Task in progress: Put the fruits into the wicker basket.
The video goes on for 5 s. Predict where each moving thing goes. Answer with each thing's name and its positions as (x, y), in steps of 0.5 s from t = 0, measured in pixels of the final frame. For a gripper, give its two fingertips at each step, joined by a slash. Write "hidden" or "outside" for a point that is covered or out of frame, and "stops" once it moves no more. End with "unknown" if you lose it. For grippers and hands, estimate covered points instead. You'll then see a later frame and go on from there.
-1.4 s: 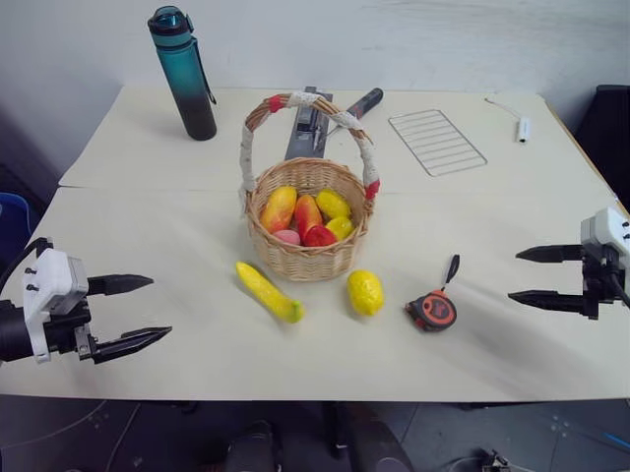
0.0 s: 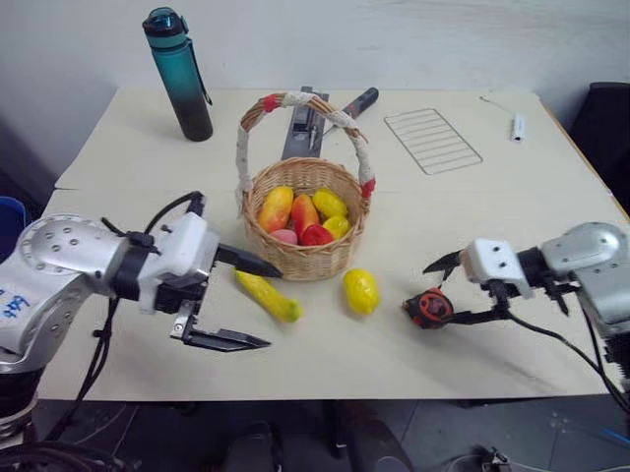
black and orange tape measure: (429, 309) (426, 307) (496, 292) (543, 286) hidden hidden hidden hidden hidden (554, 297) (547, 295)
yellow banana: (267, 294) (265, 291) (261, 289) (258, 290) (262, 291) (281, 295) (262, 312) (278, 274) (305, 214) (298, 202) (293, 202)
wicker basket: (305, 210) (303, 210) (300, 209) (296, 209) (301, 209) (317, 210) (311, 209) (314, 209) (318, 210) (309, 208) (304, 207)
left gripper: (282, 275)/(271, 344) (295, 271)/(283, 339) (303, 255)/(295, 322) (302, 255)/(294, 316) (283, 275)/(270, 326) (296, 278)/(283, 324) (278, 306)/(269, 328) (290, 261)/(291, 285) (310, 192)/(322, 219) (257, 228)/(262, 265) (245, 250)/(246, 303)
right gripper: (422, 272)/(436, 320) (411, 288)/(427, 326) (488, 279)/(486, 308) (516, 276)/(501, 307) (448, 278)/(444, 330) (423, 277)/(418, 332) (415, 274)/(409, 328) (412, 259)/(402, 311) (413, 237)/(397, 286) (424, 275)/(407, 316) (389, 277)/(361, 304)

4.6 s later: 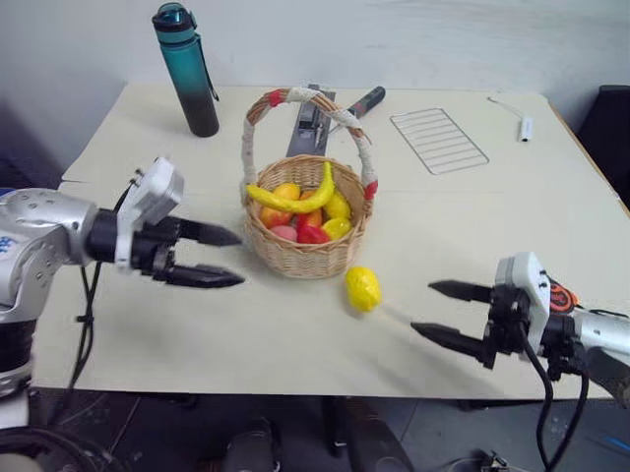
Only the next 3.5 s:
yellow banana: (295, 202) (292, 202) (292, 202) (294, 203) (295, 204) (296, 204) (312, 200) (328, 196)
yellow lemon: (362, 288) (362, 286) (362, 291) (355, 260) (348, 229) (343, 211) (356, 207) (369, 202)
wicker basket: (307, 207) (303, 207) (303, 207) (306, 208) (308, 209) (309, 209) (326, 206) (343, 202)
left gripper: (242, 241)/(245, 280) (245, 253)/(246, 309) (247, 253)/(250, 309) (243, 239)/(250, 294) (239, 226)/(250, 279) (238, 212)/(253, 263) (244, 203)/(260, 253) (249, 193)/(266, 243)
right gripper: (427, 285)/(409, 324) (380, 274)/(349, 299) (365, 275)/(340, 293) (363, 244)/(335, 267) (360, 213)/(330, 240) (382, 199)/(351, 226) (391, 188)/(374, 208) (400, 178)/(397, 190)

